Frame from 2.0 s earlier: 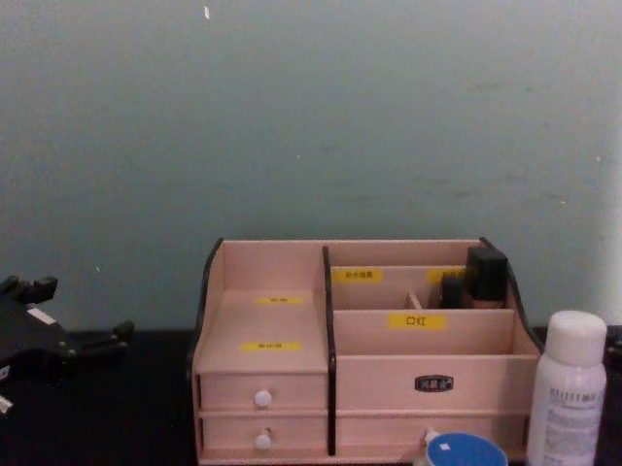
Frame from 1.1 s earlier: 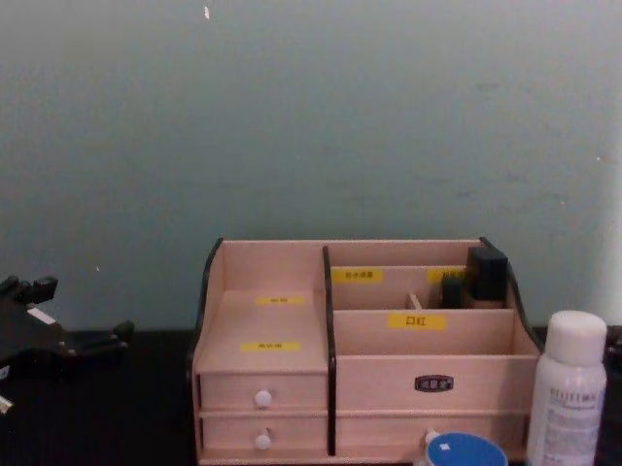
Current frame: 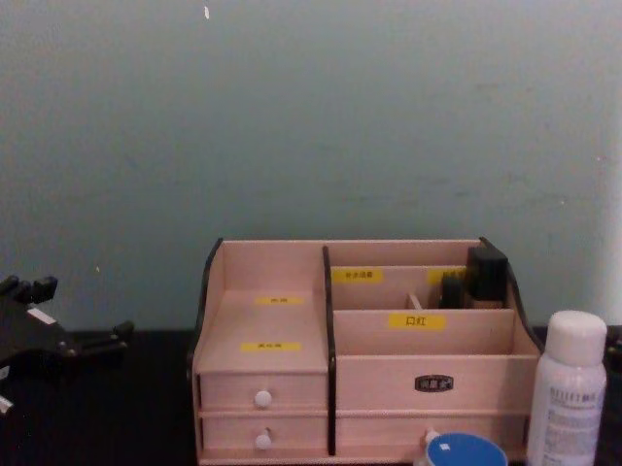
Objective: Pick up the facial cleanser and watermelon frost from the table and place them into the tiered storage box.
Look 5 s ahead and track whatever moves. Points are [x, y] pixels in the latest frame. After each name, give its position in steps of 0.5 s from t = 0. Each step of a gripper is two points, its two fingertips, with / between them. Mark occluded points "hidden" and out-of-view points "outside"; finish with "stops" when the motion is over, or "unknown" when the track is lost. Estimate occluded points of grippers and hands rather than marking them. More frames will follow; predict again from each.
white spray bottle: [568, 412] [568, 412] [568, 412] [568, 412] [568, 412] [568, 412] [568, 412] [566, 411] [564, 411] [574, 372] [557, 292]
robot's right gripper: [607, 336]/outside outside outside [583, 427]/outside [541, 408]/[602, 368] [520, 404]/[580, 367] [518, 412]/[578, 374] [525, 405]/[569, 377] [529, 402]/[565, 379] [546, 357]/[582, 337] [532, 264]/[566, 250]

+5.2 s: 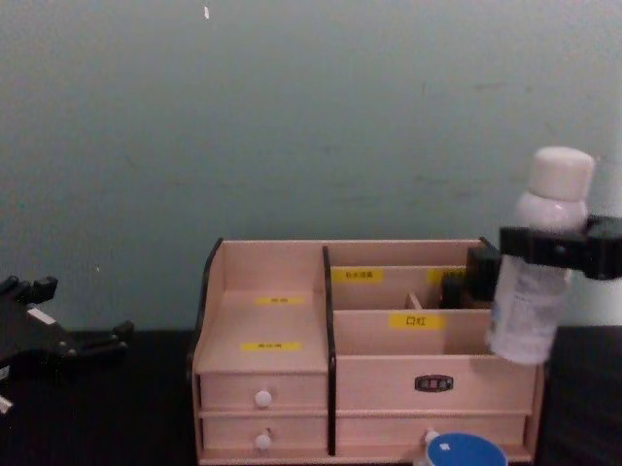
white spray bottle: [540, 256] [491, 235] [442, 213] [414, 212] [401, 223] [388, 234] [389, 252] [390, 270] [381, 278] stops
robot's right gripper: [505, 236]/[539, 224] [441, 189]/[474, 180] [405, 186]/[437, 178] [379, 196]/[412, 188] [368, 210]/[401, 200] [362, 224]/[394, 214] [362, 251]/[395, 239] [363, 266]/[395, 254] [359, 268]/[399, 253] [353, 270]/[407, 250] [364, 236]/[419, 216]

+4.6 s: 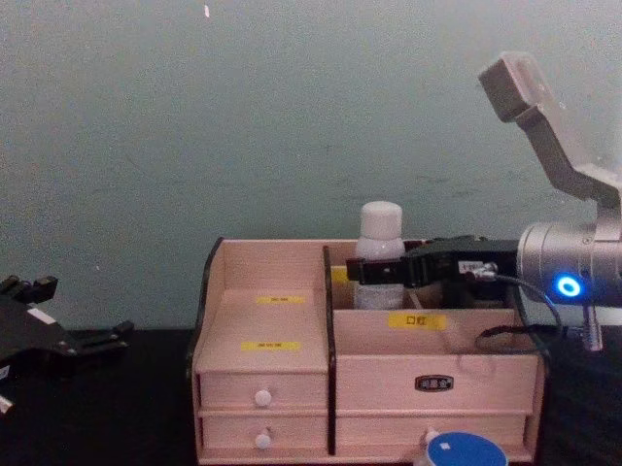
robot's right gripper: [354, 268]/[407, 248] [369, 238]/[424, 217] [406, 322]/[458, 286] [443, 424]/[490, 370] outside/[501, 410] outside/[500, 431] outside/[493, 436] outside/[484, 434] outside/[485, 434] outside/[478, 440] outside/[476, 436]

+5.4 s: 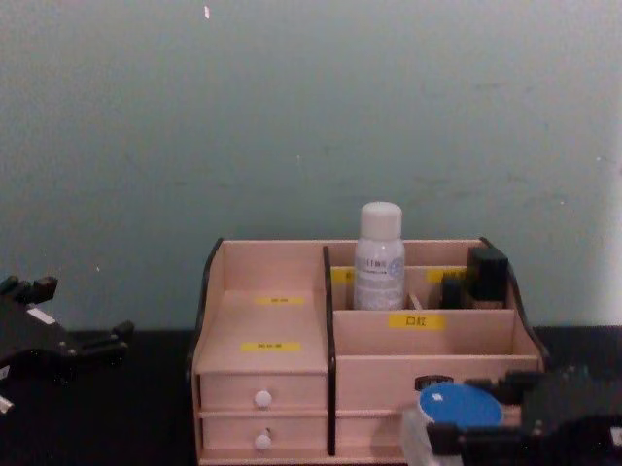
clear jar with blue lid: [455, 439] [417, 349] [363, 293] [312, 260] [280, 268] [271, 290] [271, 299] [269, 304] stops
robot's right gripper: [436, 433]/[469, 392] [395, 335]/[429, 299] [339, 280]/[375, 252] [284, 237]/[322, 214] [251, 254]/[289, 235] [246, 277]/[284, 257] [248, 287]/[285, 265] [245, 287]/[288, 263] [241, 289]/[294, 260] [249, 220]/[303, 194] [366, 126]/[425, 105]

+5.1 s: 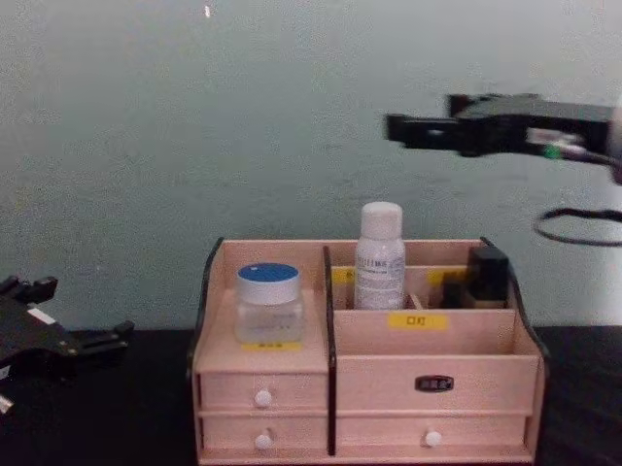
robot's right gripper: [398, 128]/[458, 106] [551, 221]/[620, 203] [584, 295]/outside [574, 349]/outside stops

